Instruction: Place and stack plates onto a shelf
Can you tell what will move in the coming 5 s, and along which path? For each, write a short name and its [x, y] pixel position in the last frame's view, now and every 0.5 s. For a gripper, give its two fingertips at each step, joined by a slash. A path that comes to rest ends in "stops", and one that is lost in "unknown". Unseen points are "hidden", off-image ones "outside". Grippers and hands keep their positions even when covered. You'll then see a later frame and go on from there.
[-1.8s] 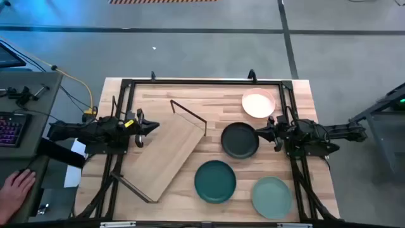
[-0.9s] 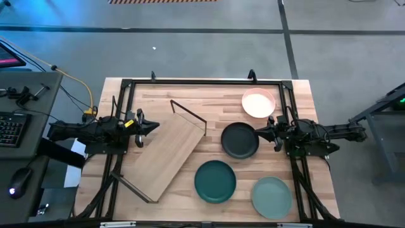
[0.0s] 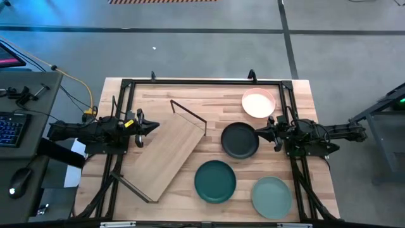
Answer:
robot's right gripper: [254, 132]/[254, 132] [255, 132]/[254, 132] [255, 132]/[254, 132] [254, 132]/[254, 132] [254, 132]/[254, 132] [254, 132]/[254, 132] [255, 132]/[254, 132] [255, 128]/[255, 128] [258, 118]/[258, 118] [250, 135]/[255, 134] [253, 140]/[260, 141]

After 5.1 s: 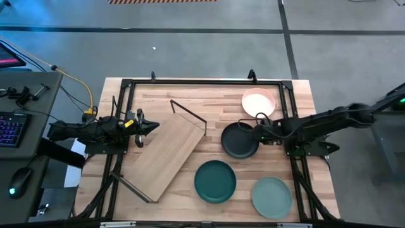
black plate: [240, 140] [237, 141] [236, 148] [226, 156] [202, 164] [188, 164] [187, 162] [186, 161] [185, 157] [182, 150] [179, 142]
robot's right gripper: [251, 140]/[258, 142] [254, 142]/[254, 142] [252, 145]/[252, 145] [242, 145]/[242, 145] [215, 157]/[215, 157] [205, 158]/[205, 158] [204, 156]/[204, 156] [204, 155]/[204, 155] [204, 153]/[204, 153] [198, 148]/[198, 148] [196, 145]/[196, 145]

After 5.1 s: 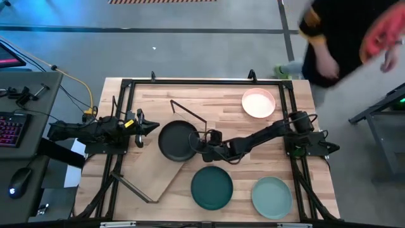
robot's right gripper: [196, 144]/[196, 144] [195, 143]/[195, 143] [193, 141]/[198, 143] [196, 154]/[200, 152] [180, 162]/[181, 162] [175, 165]/[175, 165] [174, 159]/[174, 159] [176, 157]/[176, 157] [190, 165]/[190, 165] [221, 161]/[221, 161] [223, 143]/[223, 143]

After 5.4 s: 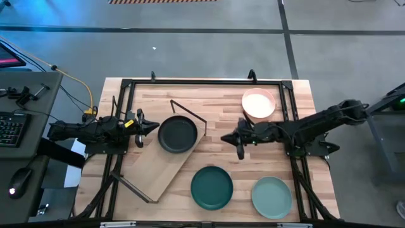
robot's left gripper: [159, 125]/[159, 125] [159, 124]/[159, 124] [154, 110]/[154, 110] [153, 108]/[153, 108] [153, 108]/[153, 108] [153, 108]/[153, 108] [153, 108]/[153, 108] [150, 106]/[150, 106] [152, 103]/[152, 103] [158, 102]/[158, 102] [158, 102]/[158, 102]
robot's right gripper: [221, 139]/[221, 139] [220, 128]/[220, 128] [219, 132]/[219, 132] [220, 133]/[220, 133] [220, 133]/[220, 133] [220, 133]/[220, 133] [220, 133]/[220, 133] [220, 133]/[220, 133] [219, 132]/[219, 132] [218, 128]/[218, 128] [218, 124]/[218, 124]

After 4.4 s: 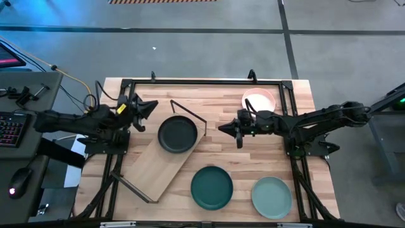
light green plate: [272, 198] [272, 198] [272, 198] [272, 198] [272, 198] [272, 198] [268, 196] [251, 190] [226, 181] [185, 172] [167, 171]
robot's right gripper: [218, 129]/[218, 129] [218, 126]/[218, 126] [222, 141]/[222, 139] [257, 174]/[259, 167] [264, 182]/[267, 174] [265, 184]/[266, 175] [268, 178]/[268, 177] [267, 176]/[267, 176] [237, 165]/[237, 165] [196, 159]/[196, 159] [177, 161]/[177, 161]

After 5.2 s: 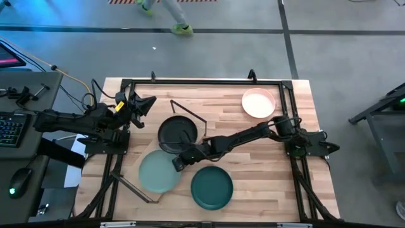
robot's right gripper: [176, 162]/[176, 162] [176, 161]/[176, 161] [176, 161]/[176, 161] [174, 161]/[174, 161] [171, 158]/[175, 155] [196, 165]/[199, 158] [220, 163]/[222, 159] [217, 145]/[221, 141] [257, 121]/[263, 121] [262, 117]/[267, 121] [263, 115]/[267, 119]

